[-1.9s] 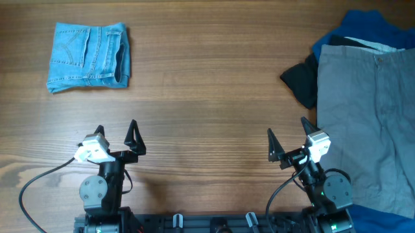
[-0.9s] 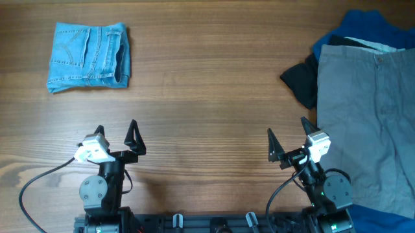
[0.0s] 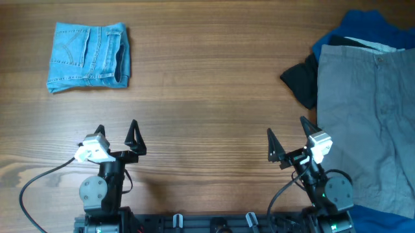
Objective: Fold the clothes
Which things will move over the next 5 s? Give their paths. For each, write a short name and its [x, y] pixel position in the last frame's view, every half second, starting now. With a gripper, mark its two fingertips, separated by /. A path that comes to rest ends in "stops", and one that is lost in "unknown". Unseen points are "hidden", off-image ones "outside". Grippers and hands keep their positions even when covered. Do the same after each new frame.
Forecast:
gray shorts: [372, 128] [372, 128] [372, 128] [372, 128] [372, 128] [374, 128] [368, 120] [254, 109] [254, 109] [254, 109] [191, 107]
robot's left gripper: [102, 125]/[132, 121] [89, 113]/[123, 110] [82, 87]/[116, 72] [90, 85]/[123, 70] [91, 85]/[123, 70] [91, 85]/[123, 70] [80, 81]/[115, 67] [46, 83]/[87, 66] [126, 73]/[141, 71] [199, 97]/[199, 97] [122, 94]/[122, 94]
robot's right gripper: [269, 130]/[300, 117] [272, 124]/[302, 115] [255, 94]/[287, 90] [304, 52]/[335, 63] [313, 79]/[337, 87] [327, 91]/[333, 93] [341, 55]/[341, 55] [158, 141]/[171, 121] [269, 54]/[297, 57] [288, 54]/[313, 64] [284, 66]/[309, 77]

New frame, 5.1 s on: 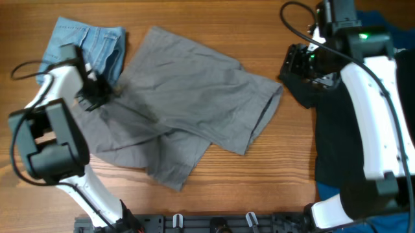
gray shorts: [175, 106] [175, 105] [198, 93] [207, 88] [207, 88] [207, 88] [231, 101] stops
robot's left gripper: [109, 100]/[109, 100] [106, 82]/[111, 80] [113, 79]/[122, 76] [112, 82]/[124, 77] [114, 95]/[127, 89] [113, 94]/[127, 88] [113, 95]/[127, 89] [160, 89]/[174, 91] [171, 96]/[180, 98] [171, 96]/[182, 97] [182, 96]/[182, 96]
robot's right gripper: [281, 70]/[303, 78] [258, 90]/[279, 97] [283, 63]/[283, 63] [310, 47]/[319, 56] [240, 140]/[256, 142] [233, 156]/[237, 156] [310, 145]/[311, 145] [309, 141]/[309, 141] stops

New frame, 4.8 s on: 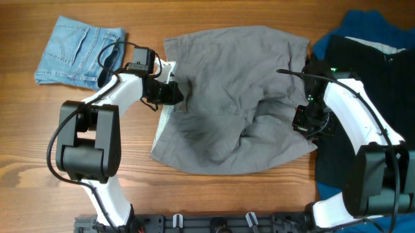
gray shorts: [233, 101] [232, 98] [231, 96] [231, 95] [204, 102] [191, 104] [191, 104] [191, 104] [191, 104] [190, 102] [200, 95]
robot's left gripper: [180, 97]/[183, 97] [177, 79]/[177, 79] [154, 74]/[171, 70] [149, 112]/[166, 109] [127, 121]/[128, 121] [112, 125]/[118, 121] [118, 108]/[133, 101] [120, 108]/[137, 101] [120, 111]/[138, 103] [120, 110]/[138, 102] [118, 107]/[139, 99]
robot's right gripper: [308, 138]/[308, 138] [308, 138]/[308, 138] [300, 136]/[315, 140] [298, 135]/[317, 140] [287, 129]/[305, 134] [251, 118]/[262, 119] [261, 100]/[272, 103] [241, 117]/[251, 117] [253, 140]/[266, 141] [247, 136]/[247, 136] [275, 115]/[290, 121]

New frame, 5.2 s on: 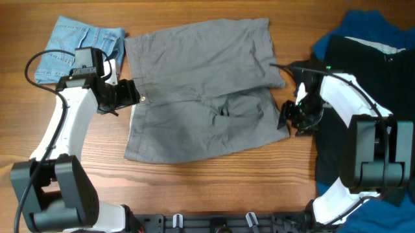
robot's left gripper: [118, 103]/[138, 96] [118, 94]/[139, 90] [139, 97]/[150, 94] [151, 91]/[151, 91] [150, 57]/[150, 57] [142, 57]/[143, 57] stops
robot's right gripper: [279, 128]/[296, 134] [287, 151]/[288, 151] [290, 149]/[290, 149] [290, 149]/[290, 149] [283, 146]/[297, 152] [273, 130]/[284, 134] [270, 107]/[281, 111] [271, 108]/[272, 108] [266, 96]/[279, 102] [270, 97]/[285, 102] [267, 99]/[267, 99]

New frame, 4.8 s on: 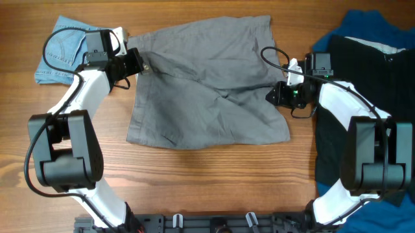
gray shorts: [208, 86] [208, 86] [209, 84] [209, 83] [209, 81] [208, 79] [207, 78] stops
robot's left gripper: [141, 59]/[141, 59] [141, 59]/[141, 59] [141, 58]/[141, 58] [141, 58]/[141, 58] [141, 59]/[141, 59] [137, 58]/[137, 58] [134, 54]/[134, 54] [134, 54]/[134, 54] [134, 54]/[134, 54] [128, 51]/[128, 51] [122, 53]/[130, 48]
robot's right gripper: [267, 98]/[271, 99] [269, 95]/[269, 95] [281, 84]/[287, 90] [277, 85]/[289, 87] [275, 94]/[276, 94] [282, 88]/[283, 88] [283, 88]/[294, 95] [282, 108]/[292, 111] [276, 119]/[287, 123] [271, 90]/[271, 90] [286, 81]/[292, 88]

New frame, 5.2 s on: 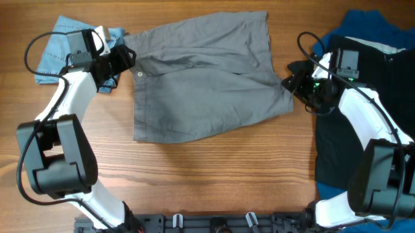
gray shorts: [206, 78] [204, 78] [204, 78] [204, 79] [204, 80] [202, 81] [201, 82] [200, 82] [200, 82] [195, 83] [191, 88]
robot's left gripper: [120, 62]/[135, 54] [121, 105]/[135, 96] [133, 145]/[146, 134] [140, 140]/[140, 140] [130, 138]/[130, 138] [125, 132]/[125, 132] [124, 131]/[124, 131] [124, 131]/[124, 131] [124, 131]/[124, 131] [88, 99]/[88, 99] [39, 70]/[39, 70]
robot's right gripper: [283, 84]/[295, 93] [298, 106]/[312, 119] [297, 110]/[310, 123] [290, 112]/[304, 122] [278, 99]/[281, 100] [281, 121]/[291, 128] [276, 129]/[284, 133] [268, 126]/[284, 131] [273, 131]/[274, 131] [297, 93]/[297, 93] [320, 62]/[320, 62]

